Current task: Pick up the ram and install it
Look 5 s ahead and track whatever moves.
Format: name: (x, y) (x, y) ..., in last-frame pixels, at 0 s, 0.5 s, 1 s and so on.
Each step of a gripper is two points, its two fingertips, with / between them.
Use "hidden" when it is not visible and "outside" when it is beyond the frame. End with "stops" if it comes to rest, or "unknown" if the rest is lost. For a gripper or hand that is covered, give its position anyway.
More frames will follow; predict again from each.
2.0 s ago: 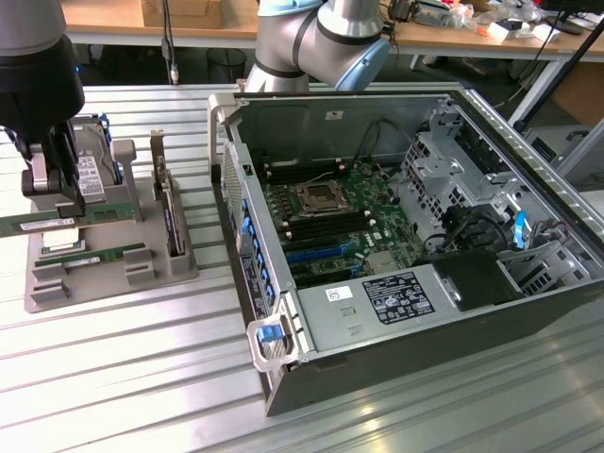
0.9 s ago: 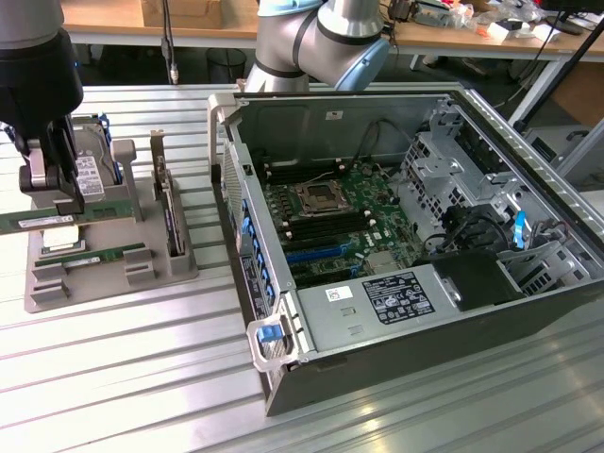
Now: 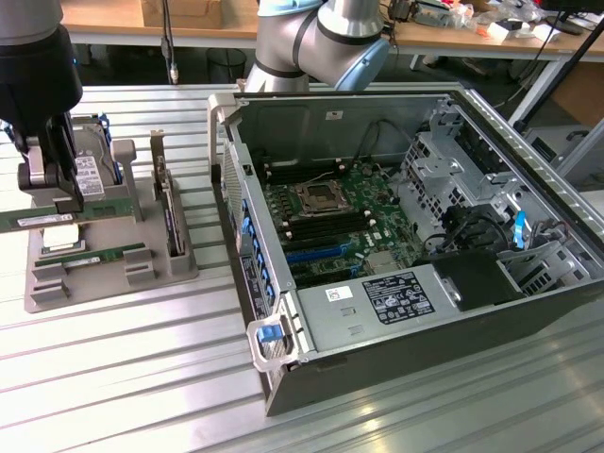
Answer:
green RAM stick: (63, 214) (63, 214) (62, 212) (60, 209) (59, 207) (58, 205) (57, 202) (56, 200) (55, 198) (54, 195) (52, 193)
gripper: (72, 205)/(72, 207) (72, 205)/(72, 206) (71, 203)/(71, 205) (70, 199)/(69, 201) (68, 197)/(68, 198) (68, 195)/(67, 196) (66, 192)/(66, 194) (65, 190)/(65, 192) (64, 187)/(64, 188) (63, 184)/(63, 185) (62, 182)/(62, 183)

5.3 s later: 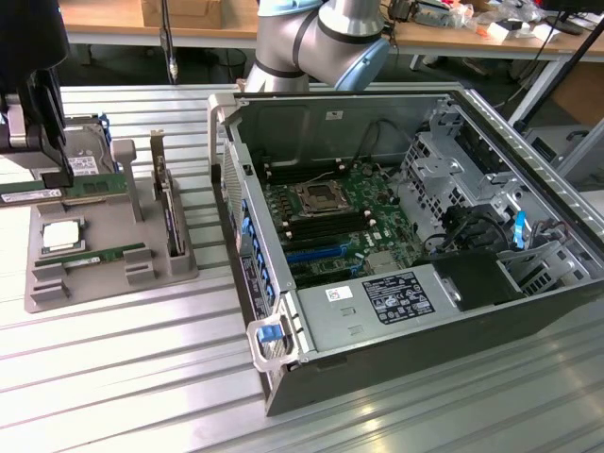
green RAM stick: (52, 192) (51, 190) (51, 188) (50, 186) (49, 184) (48, 181) (46, 178) (45, 174) stops
gripper: (61, 180)/(61, 182) (60, 178)/(60, 180) (60, 177)/(59, 178) (59, 175)/(59, 176) (58, 173)/(58, 174) (57, 170)/(57, 172) (55, 165)/(55, 167) (53, 162)/(53, 164) stops

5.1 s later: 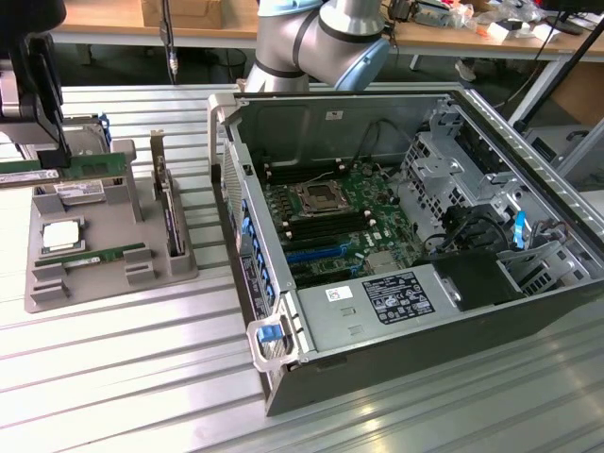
green RAM stick: (48, 172) (54, 171) (60, 171) (66, 170) (72, 170) (77, 170) (83, 169) (89, 169) (95, 168) (100, 168) (105, 167)
gripper: (58, 160)/(58, 162) (64, 160)/(64, 161) (75, 159)/(75, 160) (79, 159)/(79, 160) (84, 158)/(84, 160) (90, 158)/(90, 160) (95, 158)/(95, 159) (102, 157)/(102, 159) (109, 157)/(109, 158) (113, 156)/(114, 158) (120, 156)/(120, 157)

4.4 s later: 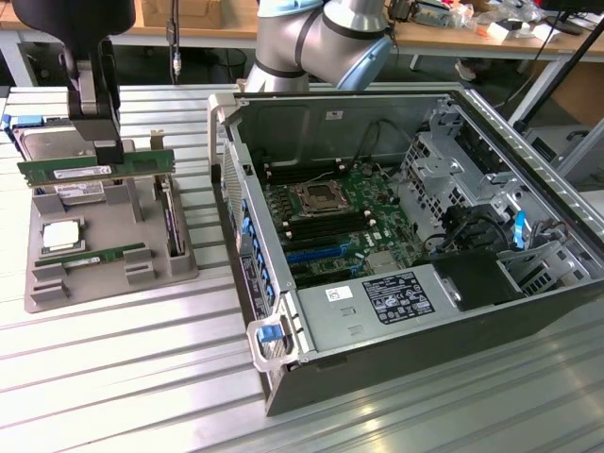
green RAM stick: (99, 168) (104, 167) (109, 167) (114, 166) (118, 166) (122, 166) (127, 165) (131, 165) (134, 165) (139, 164) (143, 164)
gripper: (112, 156)/(112, 158) (118, 156)/(119, 157) (122, 156)/(123, 157) (127, 155)/(127, 157) (131, 155)/(131, 157) (135, 155)/(135, 156) (139, 155)/(140, 156) (143, 154)/(143, 156) (147, 154)/(147, 155) (151, 154)/(151, 155) (155, 153)/(155, 155)

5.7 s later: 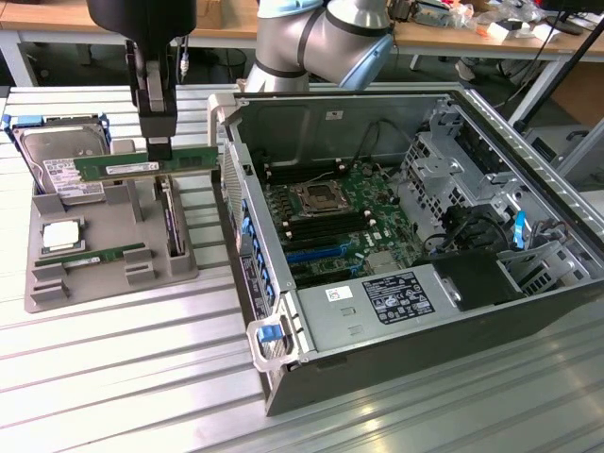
green RAM stick: (148, 163) (152, 163) (155, 163) (157, 163) (161, 163) (165, 162) (168, 162) (173, 162) (179, 161) (184, 161) (190, 161)
gripper: (161, 153)/(161, 154) (164, 153)/(164, 154) (168, 153)/(168, 154) (170, 153)/(170, 154) (174, 152)/(174, 154) (177, 152)/(178, 153) (181, 152)/(182, 153) (184, 152)/(184, 153) (191, 151)/(192, 152) (196, 151)/(197, 152) (202, 150)/(202, 152)

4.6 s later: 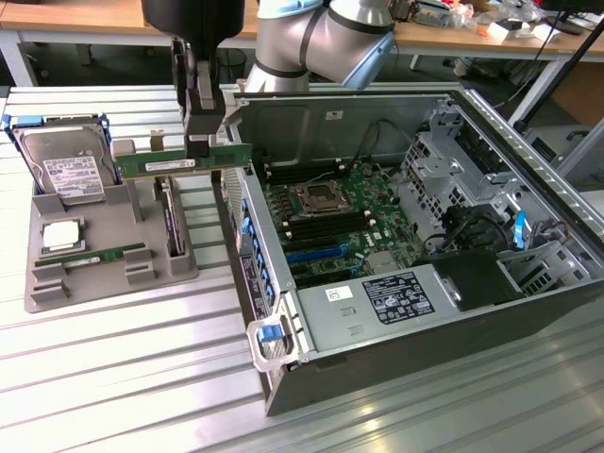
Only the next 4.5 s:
green RAM stick: (185, 161) (191, 161) (199, 160) (208, 160) (214, 159) (219, 159) (224, 159) (231, 158) (240, 157) (247, 157)
gripper: (197, 151)/(197, 152) (204, 150)/(204, 152) (211, 150)/(211, 151) (219, 149)/(219, 150) (227, 149)/(227, 150) (232, 148)/(232, 150) (237, 148)/(237, 149) (245, 147)/(245, 149) (252, 147)/(253, 148) (259, 147)/(259, 148)

